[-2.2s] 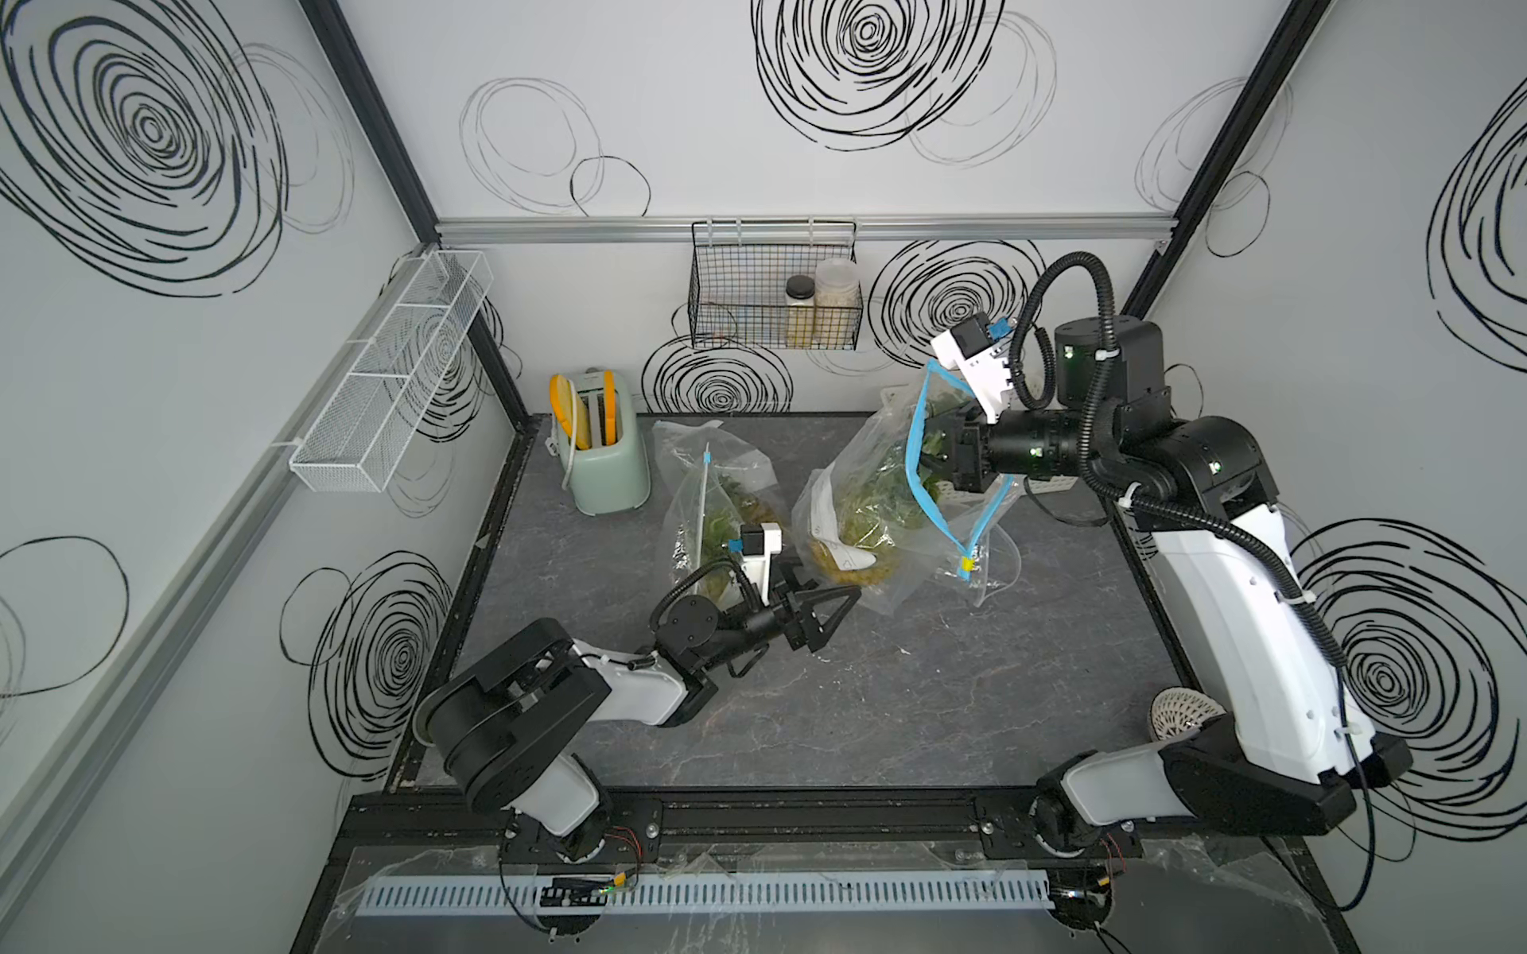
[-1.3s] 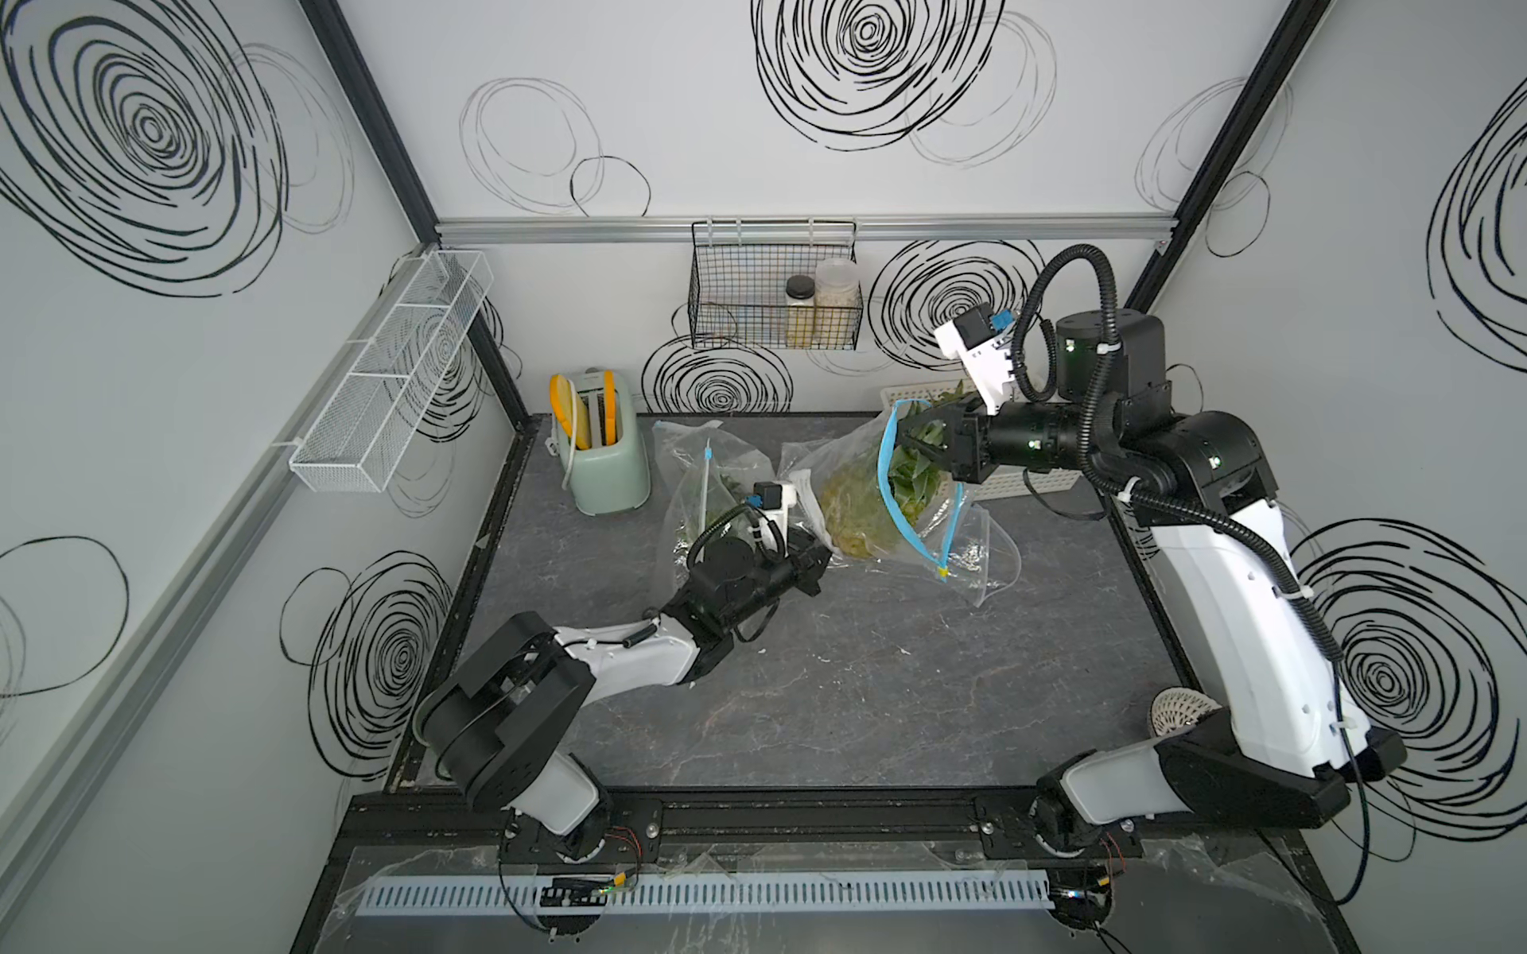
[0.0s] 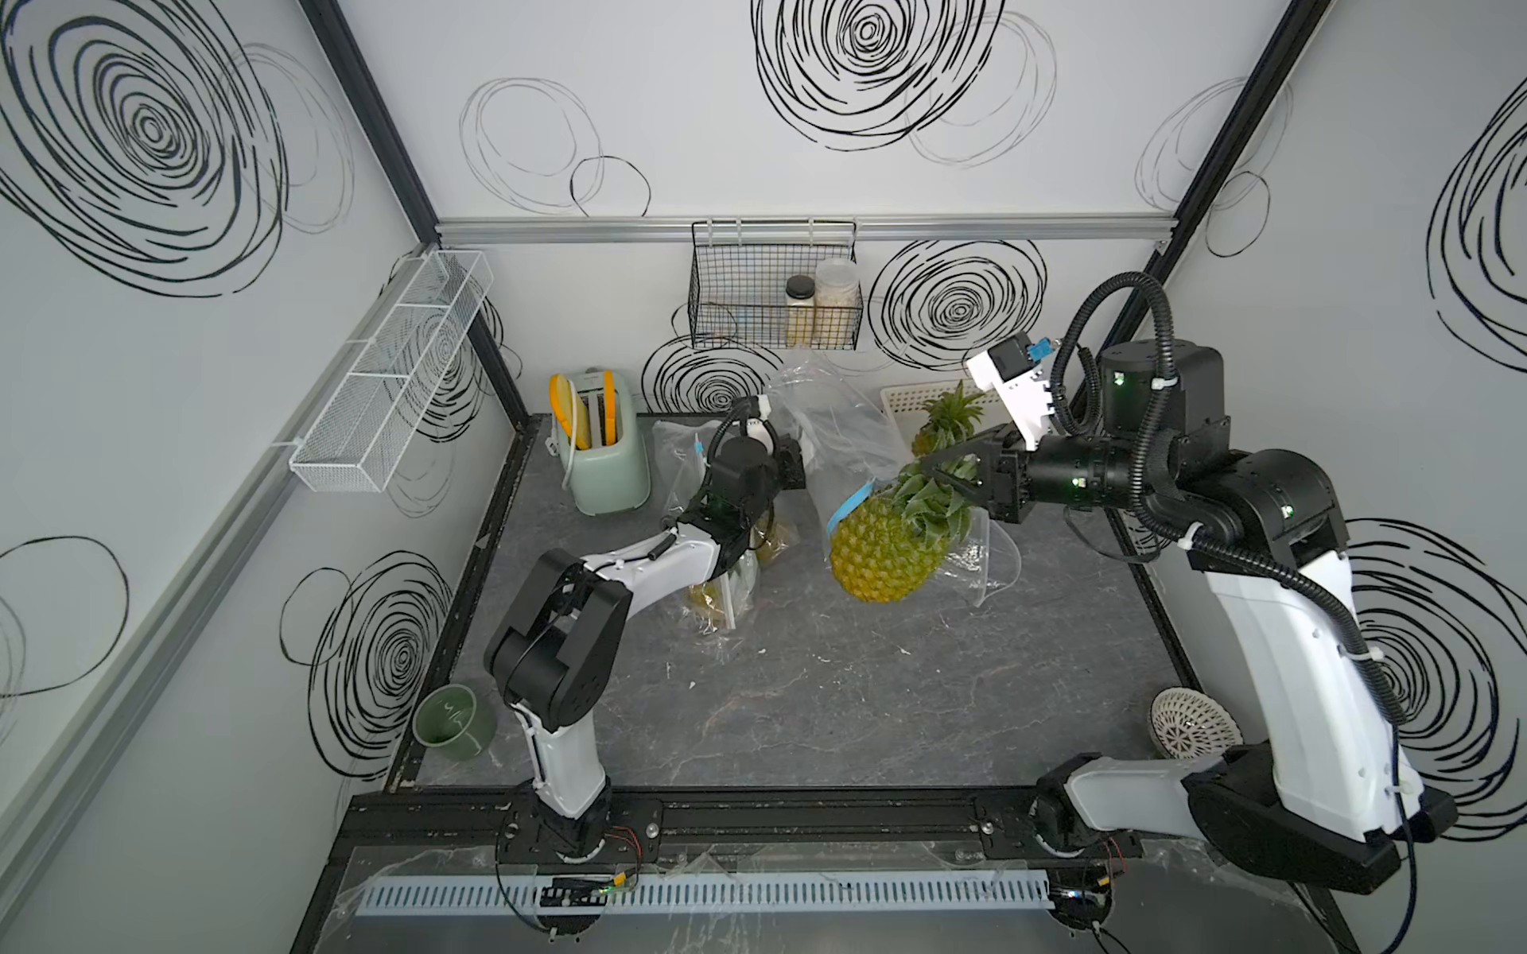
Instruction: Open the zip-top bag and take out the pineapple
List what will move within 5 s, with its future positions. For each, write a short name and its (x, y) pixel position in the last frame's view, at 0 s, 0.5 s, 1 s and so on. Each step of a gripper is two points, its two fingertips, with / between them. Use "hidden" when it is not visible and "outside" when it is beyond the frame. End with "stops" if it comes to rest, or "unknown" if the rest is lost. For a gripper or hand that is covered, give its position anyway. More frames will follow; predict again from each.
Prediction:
large pineapple: (902, 527) (911, 577) (935, 599) (954, 582) (972, 554) (986, 524) (1000, 494) (1002, 482) (998, 481) (994, 471) (1000, 444)
clear bag with blue zip strip: (840, 446) (837, 460) (840, 456) (862, 473) (874, 486) (876, 497) (878, 508) (903, 536) (937, 611) (906, 620) (904, 618)
robot's left gripper: (800, 435)/(801, 435) (785, 422)/(786, 422) (789, 400)/(790, 400) (811, 431)/(812, 431) (816, 477)/(817, 478) (808, 500)/(809, 501) (817, 532)/(818, 533) (834, 542)/(835, 543) (831, 579)/(839, 585) (812, 541)/(854, 562) (796, 491)/(847, 513)
robot's right gripper: (922, 464)/(926, 461) (925, 502)/(929, 499) (941, 528)/(946, 526) (968, 512)/(974, 510) (985, 494)/(990, 492) (1005, 457)/(1011, 455) (1018, 429)/(1025, 427) (1022, 409)/(1029, 408) (1013, 415)/(1020, 414) (1006, 413)/(1013, 412) (1019, 372)/(1026, 372)

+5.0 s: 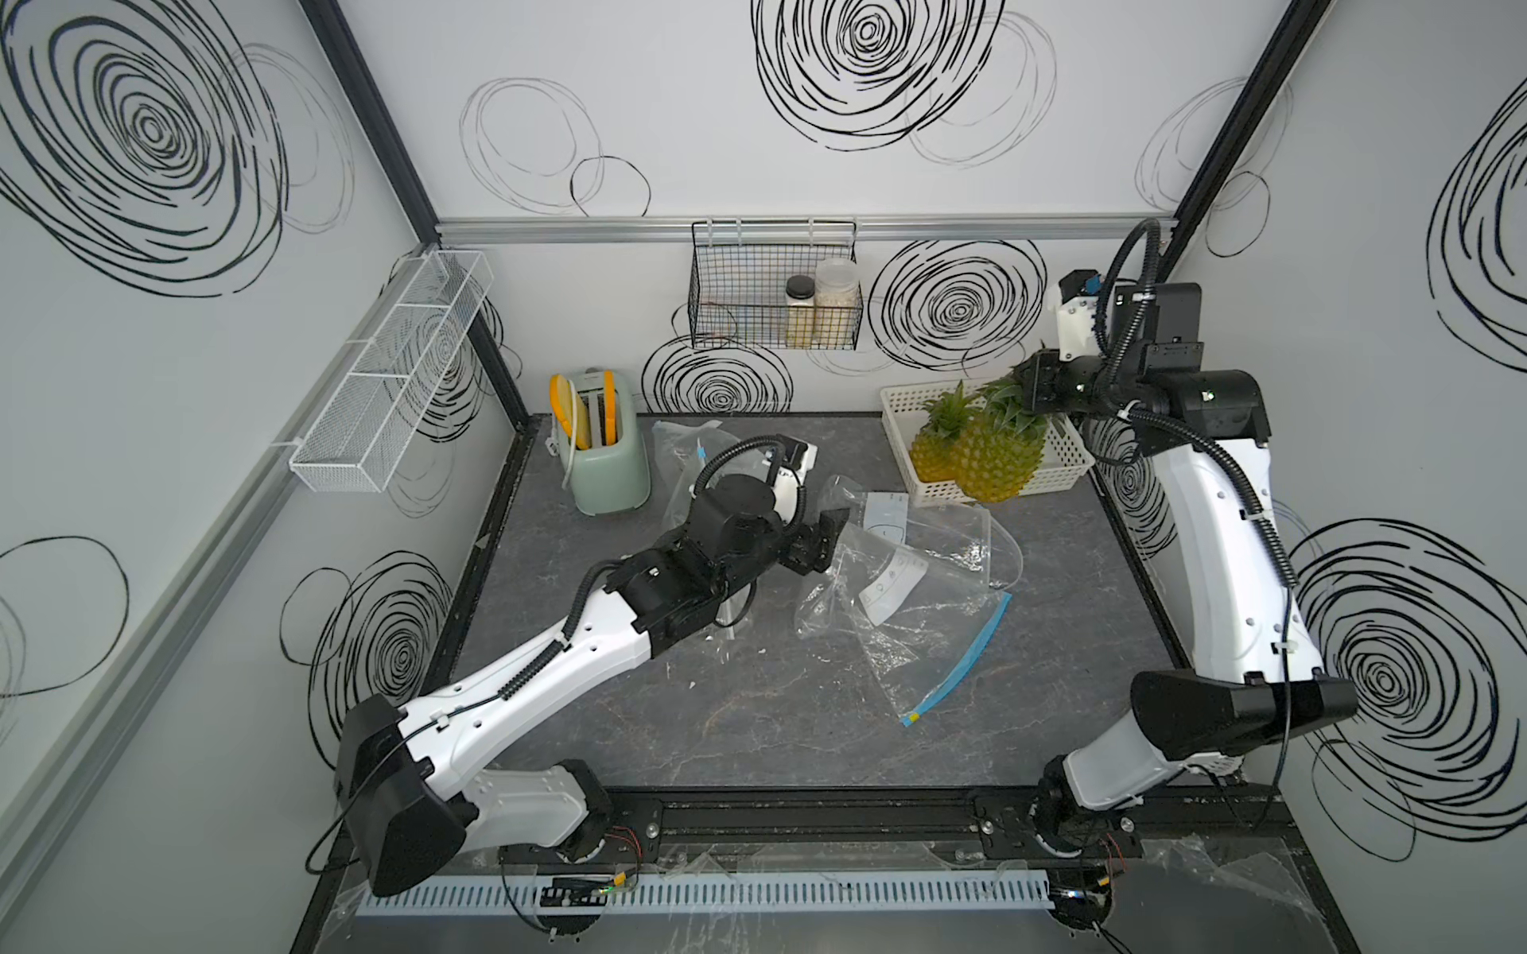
large pineapple: (1000, 444) (1016, 411) (1006, 401) (999, 400) (1002, 399) (1005, 398) (1015, 397) stops
robot's left gripper: (796, 491)/(847, 513) (789, 510)/(838, 533) (781, 516)/(829, 539) (774, 525)/(821, 548) (775, 529)/(821, 551) (774, 536)/(819, 559) (782, 541)/(826, 563) (787, 544)/(830, 566) (788, 542)/(831, 564) (768, 506)/(817, 532) (661, 498)/(726, 516)
robot's right gripper: (1019, 372)/(1026, 372) (1031, 340)/(1038, 340) (1021, 329)/(1028, 330) (1015, 341)/(1020, 343) (1005, 339)/(1010, 341) (1014, 359)/(1019, 361) (1033, 357)/(1039, 360) (1016, 342)/(1056, 361) (1009, 354)/(1053, 373) (973, 378)/(1024, 394) (908, 437)/(964, 430)

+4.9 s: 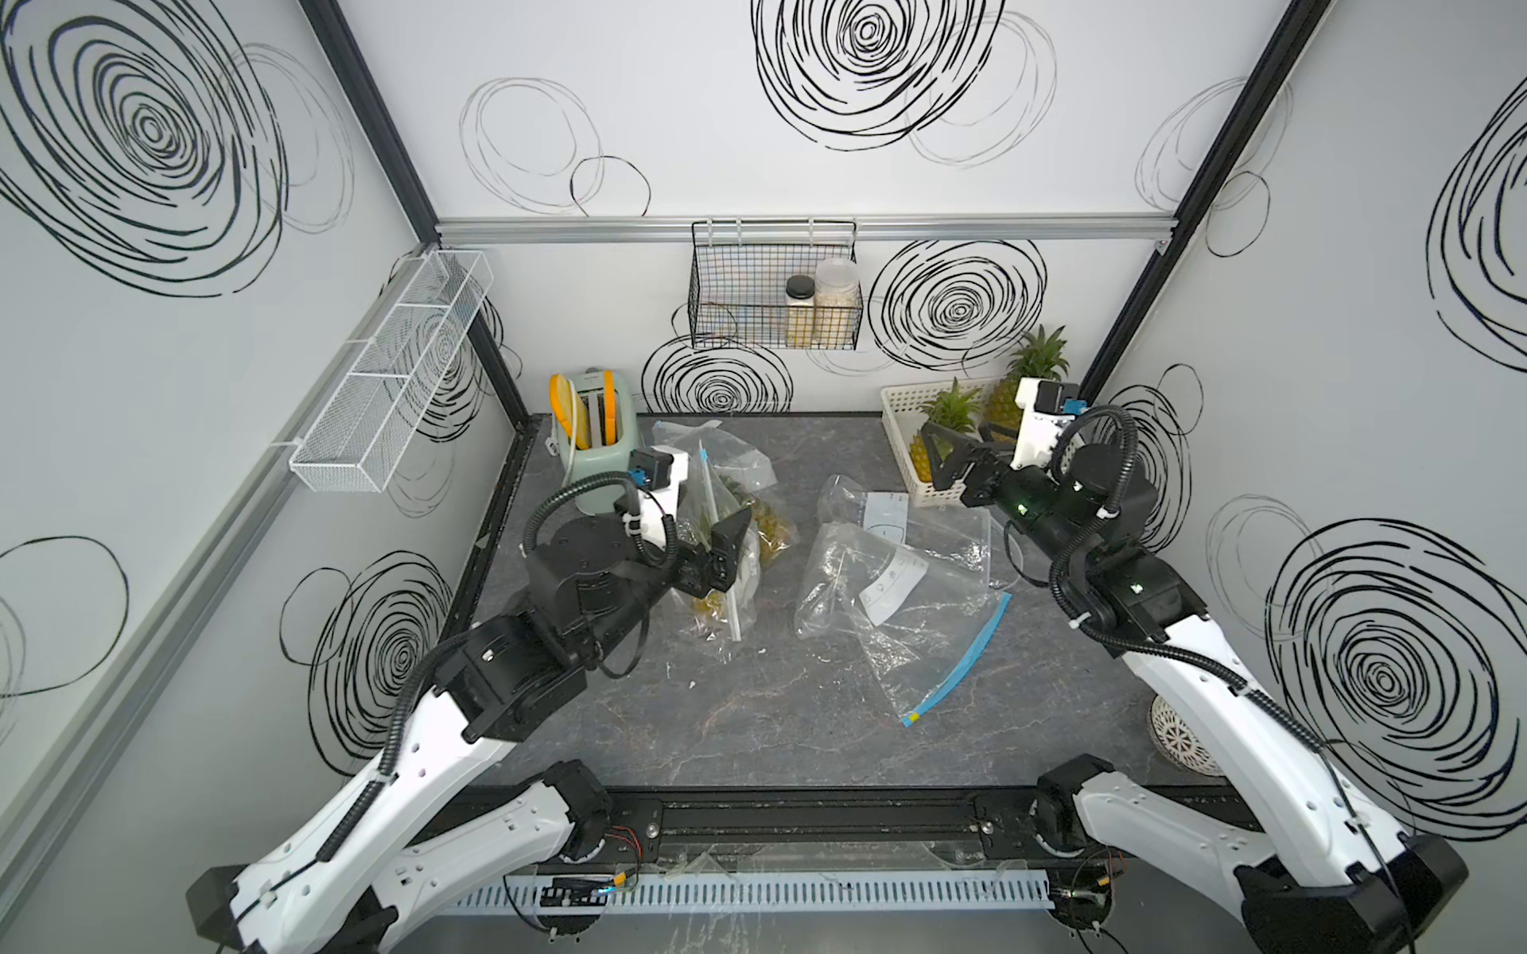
clear bag with white zip and blue slider: (716, 539) (716, 539) (721, 544) (725, 551) (735, 570) (771, 594) (754, 584) stops
small orange-yellow pineapple: (713, 582) (713, 582) (716, 582) (723, 587) (737, 615) (780, 620) (752, 613) (752, 613) (747, 611) (748, 610) (759, 606)
robot's left gripper: (685, 489)/(749, 511) (680, 544)/(737, 555) (713, 543)/(742, 547) (719, 523)/(721, 523) (733, 544)/(735, 546) (764, 559)/(764, 561) (747, 558)/(748, 560) (741, 552)/(741, 554) (734, 555)/(735, 557) (734, 554)/(735, 556) (722, 526)/(731, 549)
robot's right gripper: (928, 426)/(981, 426) (861, 527)/(919, 506) (877, 539)/(936, 518) (884, 539)/(940, 517) (872, 541)/(926, 515) (873, 542)/(918, 506) (855, 571)/(882, 522) (827, 545)/(845, 499) (811, 528)/(821, 490) (805, 518)/(807, 504) (808, 512)/(808, 511)

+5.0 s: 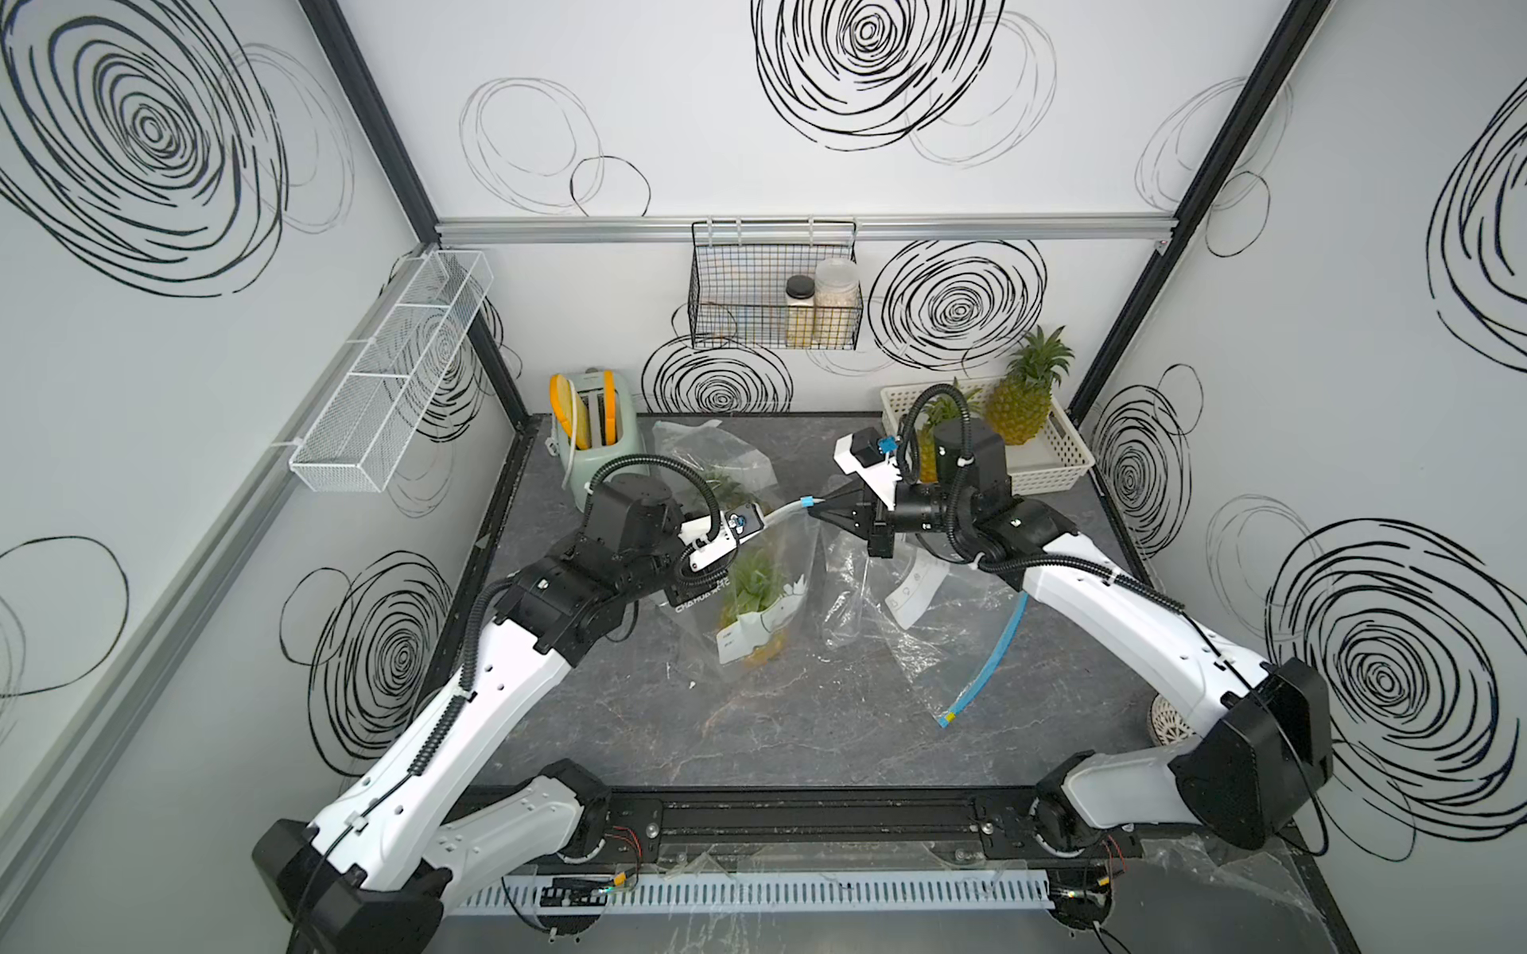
clear bag with white zip and blue slider: (747, 584) (752, 589) (756, 589) (756, 593) (756, 594) (756, 594) (766, 591) (794, 587) stops
small orange-yellow pineapple: (759, 606) (761, 611) (771, 615) (771, 617) (772, 616) (773, 615) (783, 611) (799, 603) stops
robot's left gripper: (722, 526)/(731, 549) (753, 490)/(777, 535) (772, 505)/(792, 551) (785, 512)/(797, 550) (792, 522)/(798, 544) (794, 527)/(796, 534) (779, 521)/(781, 527) (728, 531)/(732, 537) (696, 563)/(701, 568) (676, 527)/(703, 549) (687, 500)/(688, 501)
robot's right gripper: (808, 512)/(808, 511) (788, 542)/(789, 540) (793, 539)/(794, 538) (793, 543)/(794, 542) (795, 541)/(795, 539) (799, 533)/(800, 532) (835, 517)/(836, 515) (880, 502)/(881, 501) (881, 500)/(881, 499) (876, 502)/(894, 485) (887, 563)/(904, 554)

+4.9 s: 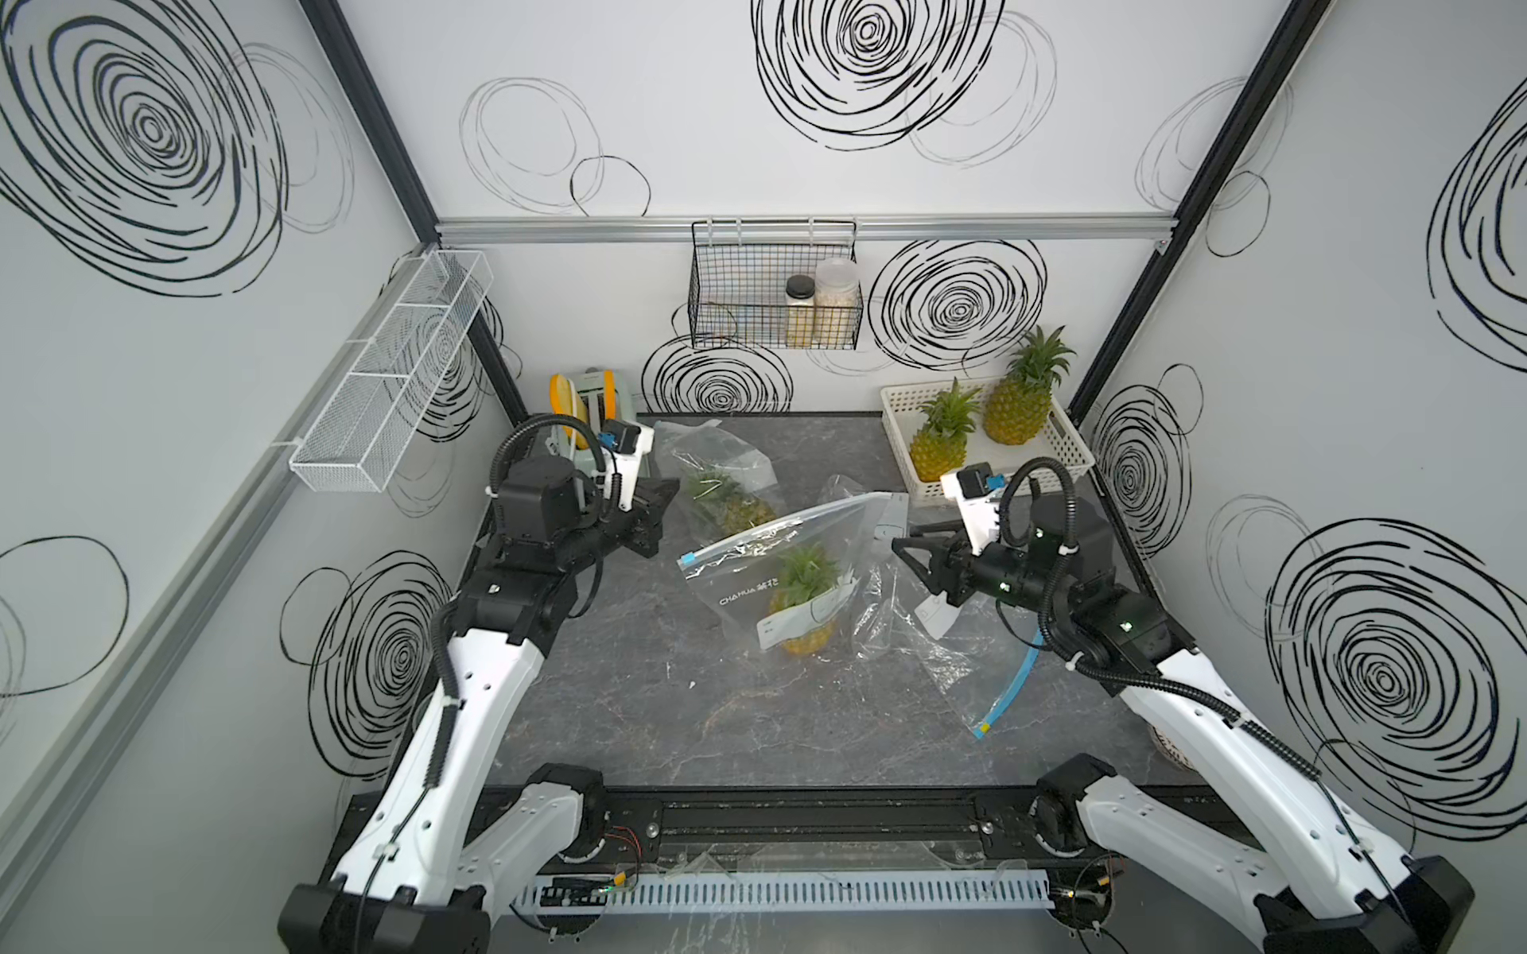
robot's left gripper: (678, 485)/(680, 486) (765, 595)/(766, 596) (794, 629)/(795, 630) (774, 606)/(801, 627) (731, 557)/(760, 575) (767, 564)/(788, 587) (794, 585)/(803, 597) (784, 577)/(802, 597) (813, 588)/(819, 594) (776, 585)/(777, 586) (747, 598)/(748, 598)
robot's right gripper: (891, 546)/(908, 534) (864, 592)/(881, 589) (826, 570)/(840, 568) (853, 526)/(881, 522) (840, 553)/(874, 540) (809, 567)/(836, 561) (821, 575)/(822, 575) (833, 571)/(834, 571) (832, 573)/(833, 573) (862, 565)/(862, 564) (885, 571)/(890, 570)

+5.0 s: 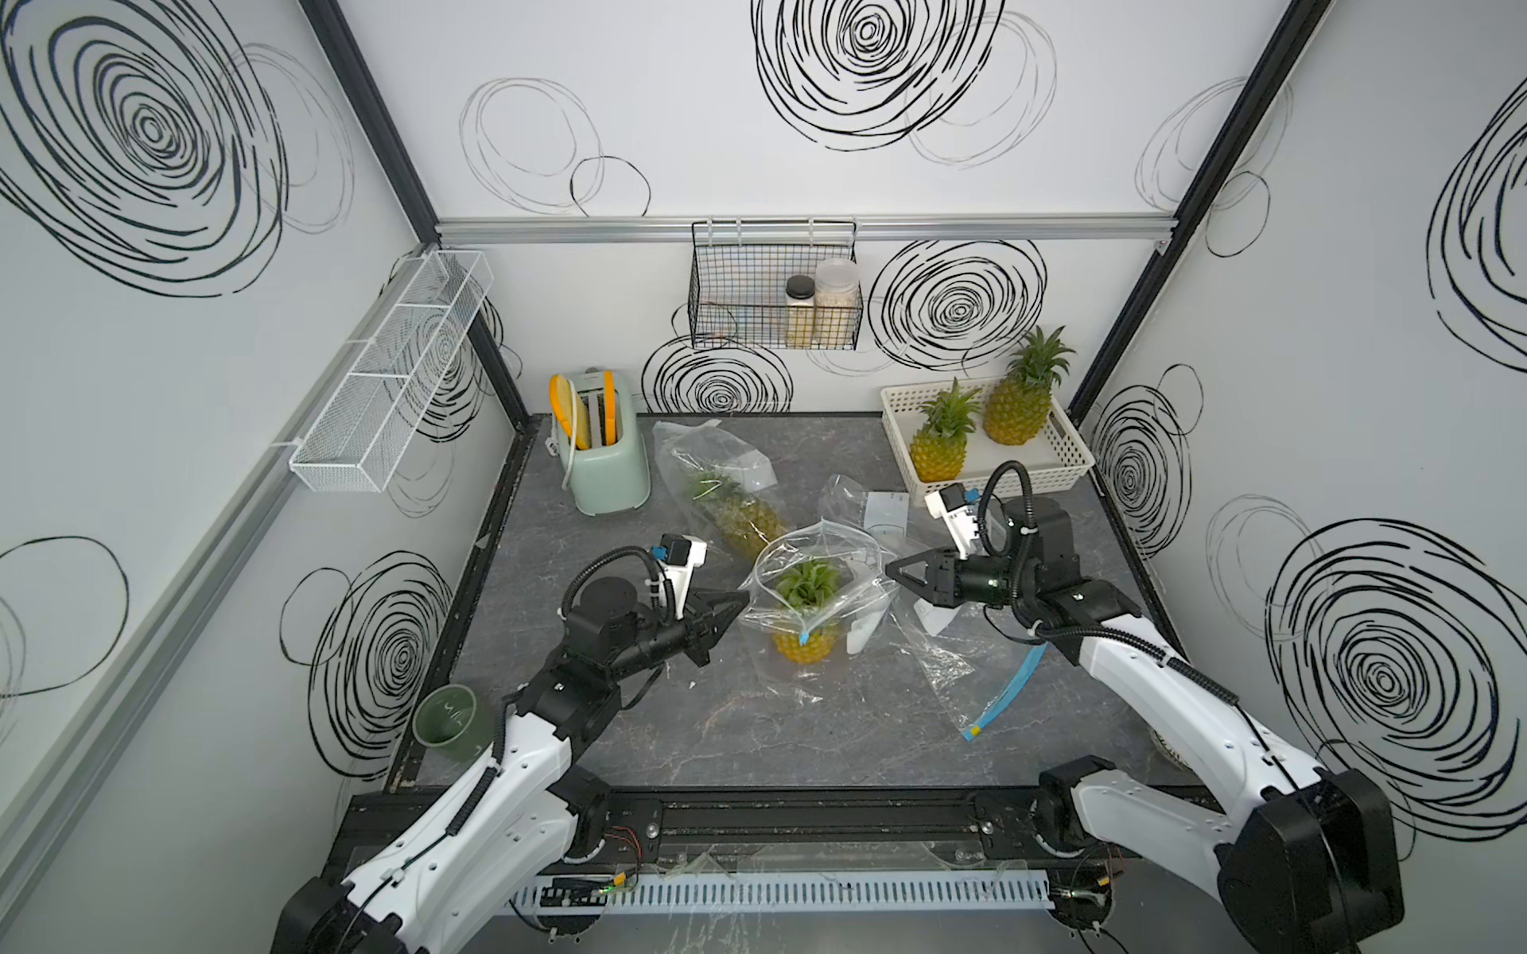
clear bag with white zip and blue slider: (814, 601) (818, 603) (816, 603) (814, 603) (817, 607) (831, 580) (836, 548) (826, 526) (821, 515) stops
small orange-yellow pineapple: (806, 613) (809, 613) (809, 613) (809, 615) (814, 622) (833, 589) (839, 541) (834, 518) stops
robot's left gripper: (747, 597)/(748, 598) (761, 605)/(762, 606) (755, 603)/(756, 604) (756, 601)/(757, 601) (754, 602)/(755, 603) (743, 601)/(766, 622) (760, 632)/(779, 653) (772, 636)/(794, 654) (765, 603)/(791, 625) (765, 581)/(794, 597) (772, 569)/(799, 587)
robot's right gripper: (885, 570)/(890, 570) (839, 555)/(853, 541) (802, 582)/(834, 565) (790, 582)/(827, 565) (804, 574)/(806, 573) (838, 552)/(843, 550) (860, 481)/(864, 480) (855, 452)/(860, 451) stops

